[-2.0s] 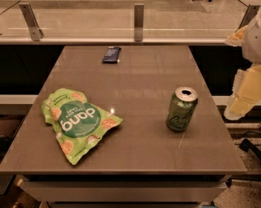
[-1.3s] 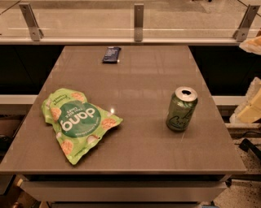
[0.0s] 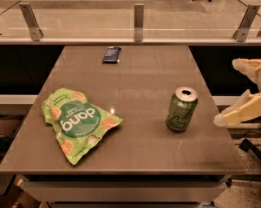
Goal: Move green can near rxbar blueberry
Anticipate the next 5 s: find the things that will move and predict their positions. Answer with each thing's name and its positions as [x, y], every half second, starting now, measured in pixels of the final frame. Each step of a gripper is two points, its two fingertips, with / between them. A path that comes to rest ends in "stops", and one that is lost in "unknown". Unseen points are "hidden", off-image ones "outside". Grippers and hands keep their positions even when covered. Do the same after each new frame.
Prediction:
green soda can: [181, 109] [181, 109] [181, 109] [181, 109] [181, 109] [181, 109] [181, 109] [181, 109] [181, 109] [181, 107] [178, 105]
robot gripper: [216, 121]/[234, 63] [208, 128]/[222, 73] [202, 133]/[215, 79] [198, 136]/[211, 83] [193, 134]/[207, 83] [189, 132]/[204, 83] [184, 131]/[198, 82] [180, 128]/[193, 85] [174, 116]/[186, 92] [173, 114]/[185, 92] [170, 111]/[182, 89]

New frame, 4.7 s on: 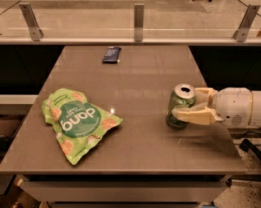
green soda can: [181, 107] [177, 103] [173, 100] [167, 86] [159, 74] [149, 64] [139, 57] [132, 51] [131, 43] [132, 35] [134, 33]
robot gripper: [173, 113]/[184, 92] [169, 109]/[180, 88] [165, 106]/[176, 84] [159, 91]/[169, 72] [150, 79]/[160, 61] [140, 69]/[151, 52] [130, 61]/[140, 45] [124, 54]/[133, 39] [123, 46]/[132, 32] [125, 38]/[133, 24] [127, 36]/[135, 23]

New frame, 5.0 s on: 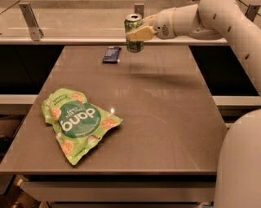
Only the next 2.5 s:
green soda can: [134, 33] [137, 37] [137, 41] [135, 45] [134, 50] [133, 49]
robot gripper: [127, 36]/[135, 23] [130, 39]/[138, 26] [130, 43]/[138, 31] [128, 47]/[136, 35] [127, 50]/[135, 40] [126, 51]/[135, 40]

